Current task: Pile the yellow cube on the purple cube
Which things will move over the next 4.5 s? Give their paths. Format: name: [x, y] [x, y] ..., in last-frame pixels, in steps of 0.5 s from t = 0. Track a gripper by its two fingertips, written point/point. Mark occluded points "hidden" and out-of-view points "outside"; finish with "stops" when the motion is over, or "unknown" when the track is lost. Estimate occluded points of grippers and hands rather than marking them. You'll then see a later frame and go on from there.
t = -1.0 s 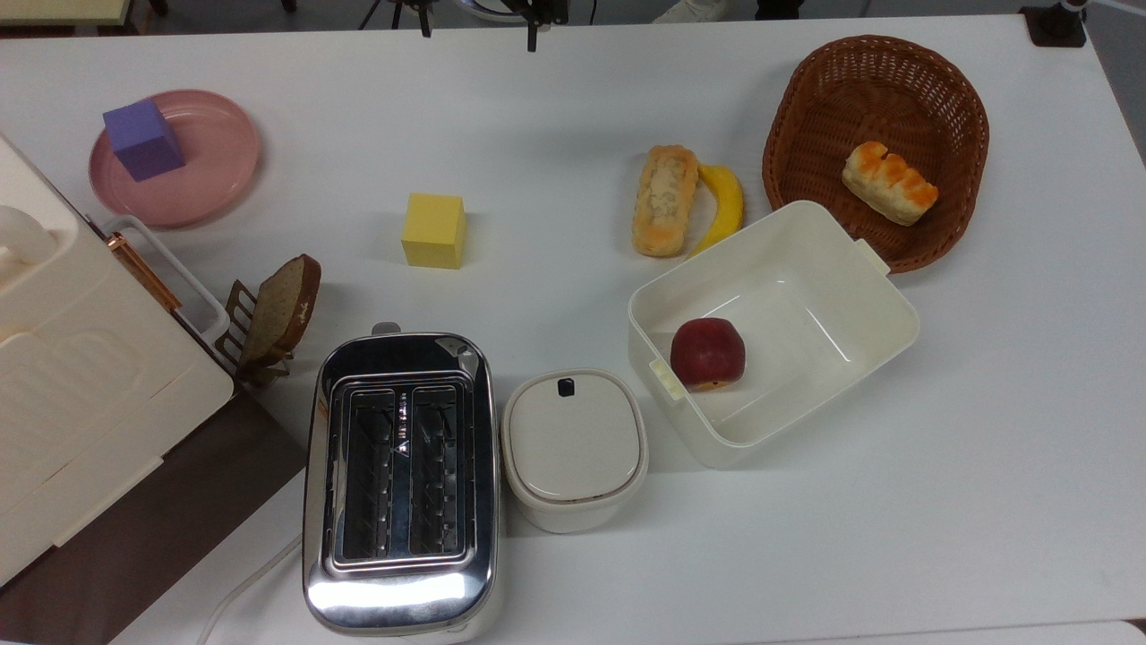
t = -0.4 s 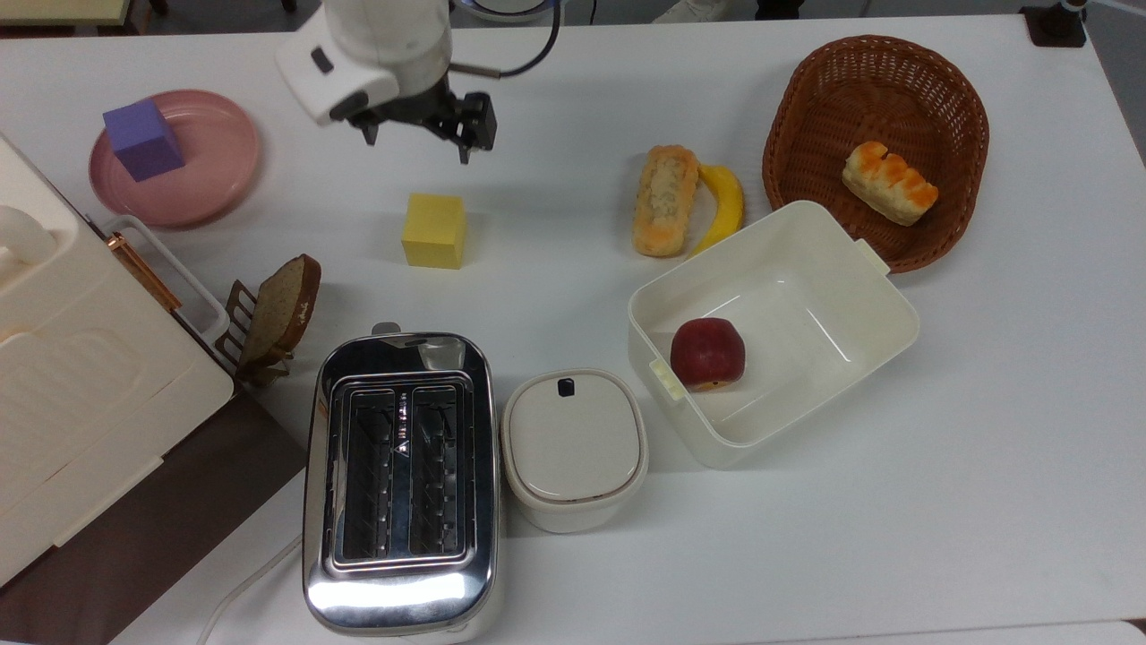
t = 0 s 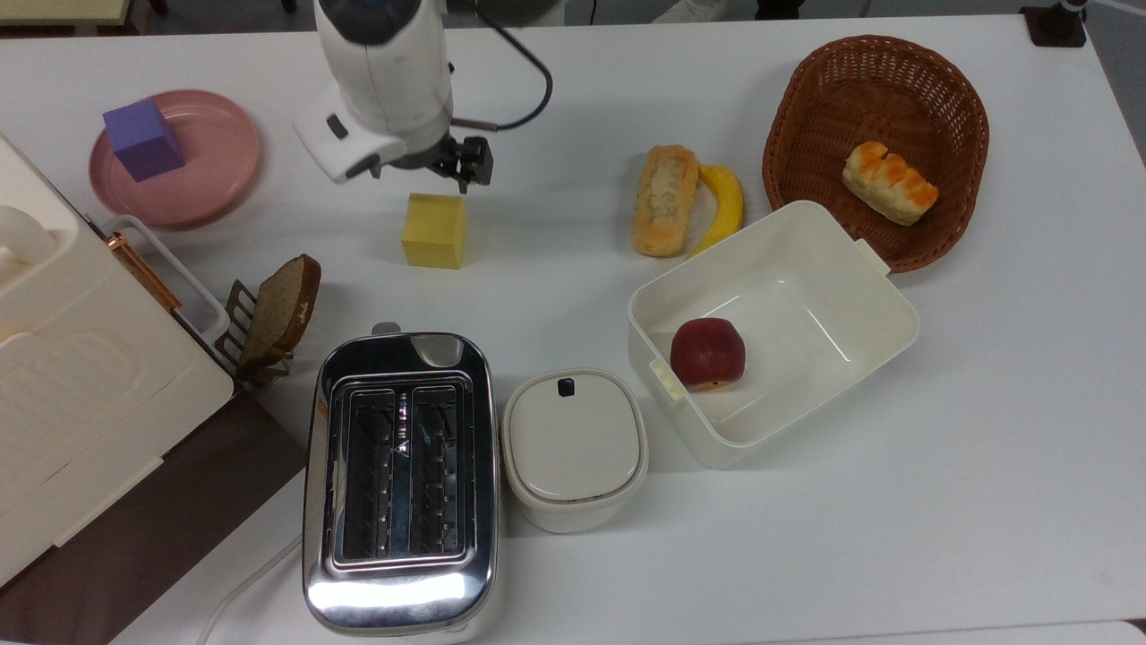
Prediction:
yellow cube: [433, 231] [427, 231] [365, 196] [227, 129] [148, 120] [130, 120] [117, 113] [103, 105] stops
robot gripper: [376, 177]/[464, 192] [393, 220]/[458, 227] [336, 183]/[393, 194] [196, 109]/[247, 126] [117, 99]/[167, 119] [100, 101]/[153, 120] [86, 92]/[142, 113] [69, 83]/[132, 103] [66, 78]/[146, 97] [77, 64]/[159, 84]

